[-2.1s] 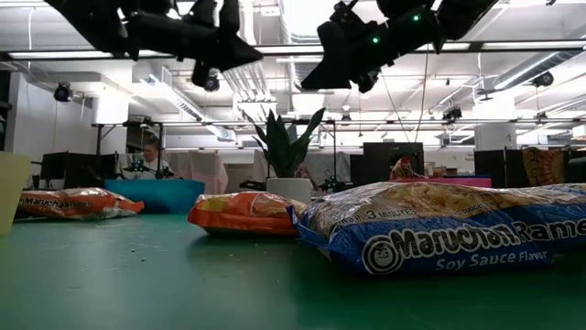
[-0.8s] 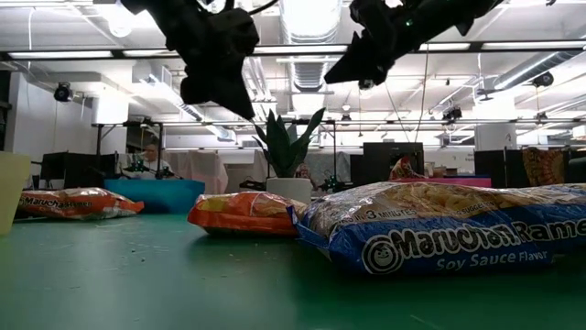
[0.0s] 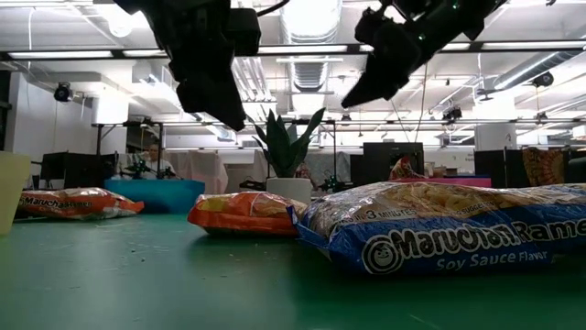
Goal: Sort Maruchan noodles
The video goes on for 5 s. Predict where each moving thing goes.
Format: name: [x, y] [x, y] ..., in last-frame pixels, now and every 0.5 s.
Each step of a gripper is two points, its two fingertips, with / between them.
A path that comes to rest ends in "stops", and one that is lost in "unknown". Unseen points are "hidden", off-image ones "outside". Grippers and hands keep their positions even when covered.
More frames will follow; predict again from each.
orange chicken ramen packet: [77, 204] [77, 204] [77, 204] [77, 204] [77, 204] [78, 204] [119, 203] [206, 203] [223, 204] stops
robot's left gripper: [239, 126]/[240, 118] [148, 162]/[157, 163] [123, 158]/[134, 165] [106, 175]/[120, 183] [100, 192]/[115, 199] [92, 211]/[105, 217] [185, 194]/[186, 194] [235, 150]/[240, 147] [205, 169]/[204, 168] [191, 171]/[190, 171] [190, 193]/[190, 193]
robot's right gripper: [345, 106]/[345, 106] [378, 129]/[378, 130] [377, 128]/[377, 129] [374, 127]/[374, 127] [374, 127]/[374, 127] [373, 125]/[372, 126] [371, 124]/[371, 125] [370, 124]/[370, 124] [330, 99]/[330, 101] [298, 141]/[299, 144] [288, 176]/[305, 195]

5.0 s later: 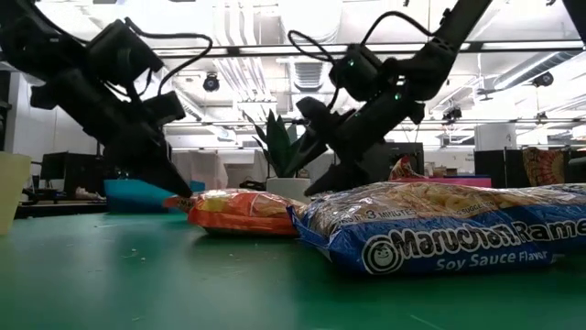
orange chicken ramen packet: [223, 204] [233, 203] [231, 200] [230, 198] [231, 191] [248, 166] [270, 161] [276, 162] [282, 162] [280, 163] [276, 149]
robot's left gripper: [190, 193]/[190, 193] [190, 215]/[190, 216] [192, 216]/[193, 218] [194, 214]/[194, 216] [195, 202]/[195, 203] [202, 122]/[201, 118] [217, 100]/[217, 87] [241, 135]/[241, 126] [257, 155]/[259, 150] [260, 154]/[262, 152] [260, 125]/[260, 124]
robot's right gripper: [288, 176]/[305, 195] [265, 188]/[290, 216] [223, 185]/[246, 215] [224, 187]/[239, 207] [228, 180]/[235, 191] [250, 138]/[253, 143] [278, 144]/[278, 144] [278, 149]/[278, 149] [279, 150]/[279, 150] [279, 151]/[280, 150] [302, 107]/[306, 113]

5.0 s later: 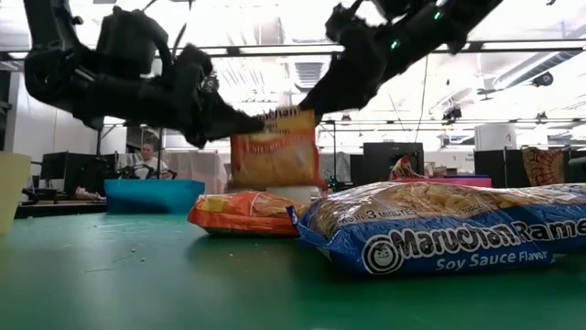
orange chicken ramen packet: [276, 149] [262, 56] [177, 21] [66, 29] [38, 55] [10, 82] [1, 95] [3, 104] [2, 117] [2, 134] [2, 150]
robot's left gripper: [260, 125]/[260, 124] [238, 16]/[238, 16] outside [73, 8]/[73, 8] [64, 30]/[64, 30] [9, 53]/[9, 53] outside outside outside outside outside
robot's right gripper: [302, 107]/[306, 113] [344, 65]/[346, 80] [349, 71]/[350, 84] [349, 73]/[351, 85] [349, 74]/[351, 87] [349, 73]/[350, 86] [348, 75]/[350, 88] [342, 88]/[344, 99] stops

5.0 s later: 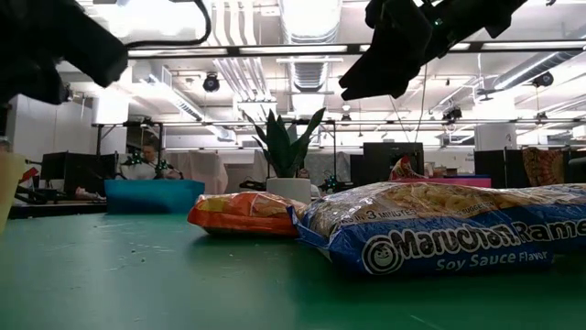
orange chicken ramen packet: [2, 150] [3, 140] [3, 131] [2, 137] [2, 133] [1, 127] hidden hidden hidden hidden hidden
yellow plastic bin: [6, 189] [6, 189] [6, 189] [6, 189] [6, 189] [4, 182] [3, 177] stops
robot's left gripper: outside outside outside [24, 39]/[20, 36] outside outside outside outside [125, 45]/[121, 42] [193, 75]/[189, 74] [222, 102]/[220, 103]
robot's right gripper: [341, 86]/[343, 97] [340, 86]/[343, 97] [341, 87]/[343, 98] [340, 86]/[342, 97] [340, 85]/[342, 96] [340, 85]/[342, 96] [340, 85]/[342, 96] [340, 85]/[342, 96] [339, 84]/[342, 97] [407, 139]/[416, 154] [545, 188]/[555, 187]

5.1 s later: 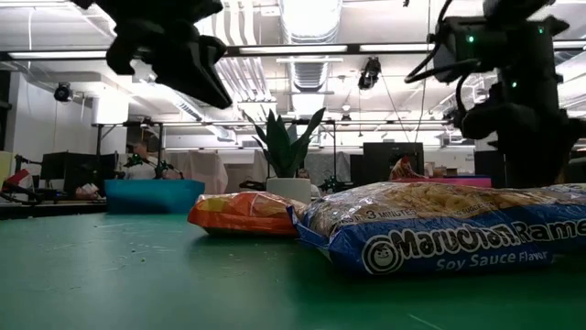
red ramen packet: hidden hidden hidden hidden hidden hidden hidden [381, 192] [377, 183] [370, 167] [377, 116]
robot's left gripper: [227, 103]/[225, 104] [251, 96]/[249, 96] [300, 125]/[300, 125] [350, 193]/[351, 194] [350, 214]/[350, 215] [345, 219]/[346, 220] [346, 218]/[346, 219] [346, 218]/[346, 219] [346, 212]/[347, 213] [322, 163]/[322, 164] [273, 70]/[273, 69]
robot's right gripper: [538, 197]/[546, 197] [387, 144]/[389, 146] [432, 176]/[433, 177] [435, 184]/[438, 186] [422, 189]/[444, 204] [407, 192]/[432, 220] [382, 200]/[404, 225] [366, 183]/[383, 212] [372, 195]/[377, 202] [366, 178]/[368, 181] [362, 101]/[364, 103]

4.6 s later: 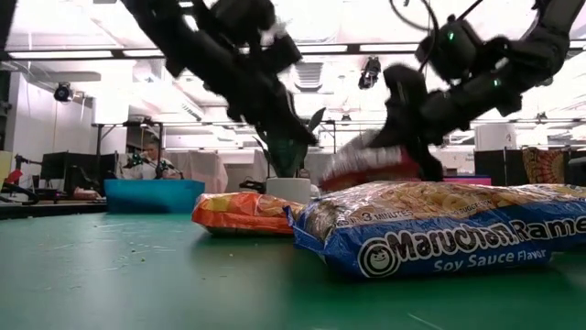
red ramen packet: [369, 164] [379, 104] [443, 139] [441, 164] [438, 169] [434, 167] [435, 169] [437, 174] [440, 177] stops
robot's left gripper: [315, 142]/[314, 142] [263, 65]/[262, 64] [244, 53]/[243, 51] [245, 52]/[243, 51] [244, 54]/[243, 53] [244, 55]/[243, 54] stops
robot's right gripper: [360, 157]/[361, 161] [377, 101]/[379, 102] [435, 131]/[436, 129] [438, 160]/[439, 158] [432, 170]/[438, 159] [421, 132]/[431, 126] [418, 157]/[418, 157] [425, 159]/[425, 159] [441, 182]/[441, 182] [414, 152]/[414, 152] [413, 180]/[413, 180]

